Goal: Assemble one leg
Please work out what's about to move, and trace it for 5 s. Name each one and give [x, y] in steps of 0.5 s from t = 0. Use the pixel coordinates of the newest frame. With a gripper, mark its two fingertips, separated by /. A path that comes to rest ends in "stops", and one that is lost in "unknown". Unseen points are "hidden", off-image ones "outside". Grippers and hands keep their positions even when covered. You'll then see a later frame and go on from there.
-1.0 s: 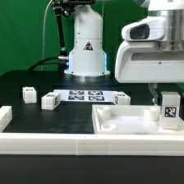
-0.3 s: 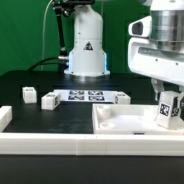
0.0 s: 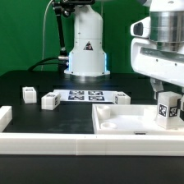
gripper: [164, 102]/[180, 108] [154, 102]/outside [149, 104]/outside [152, 108]/outside [160, 108]/[175, 107] [158, 108]/[174, 108] [164, 108]/[178, 110] [166, 107]/[178, 110] [163, 105]/[182, 112] [156, 106]/outside [154, 106]/outside

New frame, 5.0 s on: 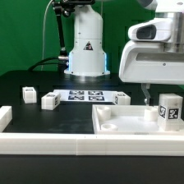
white table leg: [170, 112] [170, 112] [170, 112] [170, 112] [170, 112] [170, 112] [170, 112] [170, 112] [168, 112] [168, 112] [159, 112]
white square tabletop: [138, 121] [138, 121] [138, 121] [138, 121] [138, 121] [138, 121] [138, 121] [138, 121] [137, 121] [137, 121] [130, 120]
gripper: [154, 106]/outside [155, 108]/outside [162, 108]/[178, 109] [165, 107]/[179, 110] [166, 106]/[177, 110] [162, 102]/outside [153, 105]/outside [152, 107]/outside [158, 107]/[181, 106] [161, 107]/[177, 107] [151, 106]/[167, 108]

